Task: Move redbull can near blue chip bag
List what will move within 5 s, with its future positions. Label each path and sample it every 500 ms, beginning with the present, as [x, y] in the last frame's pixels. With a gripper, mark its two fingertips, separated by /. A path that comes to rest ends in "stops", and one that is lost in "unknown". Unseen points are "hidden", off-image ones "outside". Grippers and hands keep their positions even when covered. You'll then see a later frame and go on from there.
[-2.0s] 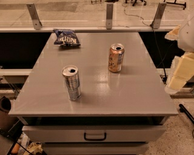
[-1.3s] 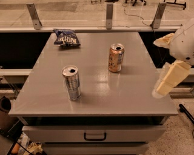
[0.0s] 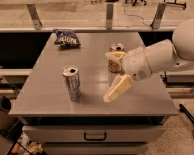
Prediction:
silver Red Bull can: [72, 83] [72, 83] [72, 83] [72, 83] [72, 83] [72, 83] [72, 83] [71, 83] [70, 83] [70, 80] [72, 72]
robot gripper with yellow fingers: [106, 55]/[105, 100] [103, 56]/[102, 98] [100, 56]/[98, 96] [96, 58]/[94, 96] [91, 60]/[89, 101] [85, 61]/[83, 105] [79, 66]/[77, 101] [74, 73]/[71, 94] [72, 75]/[68, 92] [72, 72]/[68, 89] [73, 64]/[70, 81]

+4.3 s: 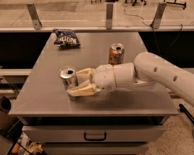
silver Red Bull can: [70, 83] [72, 75] [75, 62] [79, 47] [82, 33] [87, 22] [94, 15] [101, 14] [102, 17] [100, 19] [99, 21]
robot gripper with yellow fingers: [71, 75]/[68, 92] [73, 67]/[69, 84] [76, 54]/[72, 70] [79, 39]/[76, 54] [82, 27]/[78, 40] [87, 17]/[84, 27] [94, 11]/[90, 20] [101, 10]/[97, 18] [101, 14]/[97, 21] [99, 15]/[95, 22] [98, 17]/[94, 24]

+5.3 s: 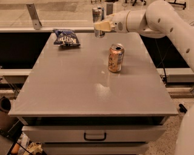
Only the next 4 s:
silver Red Bull can: [99, 22] [96, 25] [94, 27] [93, 29] [92, 32] [91, 34] [90, 36] stops
robot gripper with yellow fingers: [98, 19]/[94, 26] [95, 22]/[91, 28] [94, 24]/[90, 30] [93, 26]/[89, 32] [92, 29]/[88, 35] [91, 31]/[87, 37] [90, 33]/[86, 39] stops

